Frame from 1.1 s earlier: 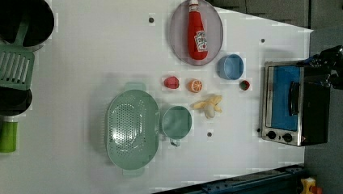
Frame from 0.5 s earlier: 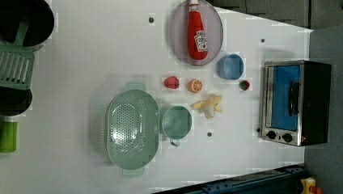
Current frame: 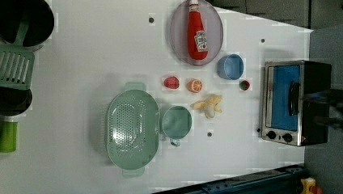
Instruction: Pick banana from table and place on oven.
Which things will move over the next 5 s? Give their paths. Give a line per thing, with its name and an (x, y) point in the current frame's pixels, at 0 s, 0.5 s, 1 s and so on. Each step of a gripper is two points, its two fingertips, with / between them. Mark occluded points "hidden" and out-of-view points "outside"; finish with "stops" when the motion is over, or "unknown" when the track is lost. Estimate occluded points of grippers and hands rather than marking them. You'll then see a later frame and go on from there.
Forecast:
peeled toy banana: (209, 106) (209, 106) (209, 106) (210, 107) (221, 104) (235, 101) (275, 100) (326, 106) (333, 111) (336, 108) (338, 104)
black robot gripper: (302, 98)/(311, 120) (246, 97)/(261, 114) (220, 101)/(235, 115) (205, 106)/(218, 118) (213, 105)/(223, 115) (227, 102)/(233, 111) (268, 101)/(272, 107) (320, 106)/(323, 111) (328, 111)/(331, 116) (331, 109)/(334, 113) (334, 106)/(337, 110)

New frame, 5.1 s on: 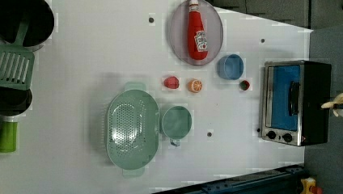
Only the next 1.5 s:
peeled toy banana: (339, 103) (330, 100) (320, 98) (320, 98)
black robot gripper: (334, 106)/(338, 110) (338, 96)/(339, 108) (341, 87)/(341, 107) outside

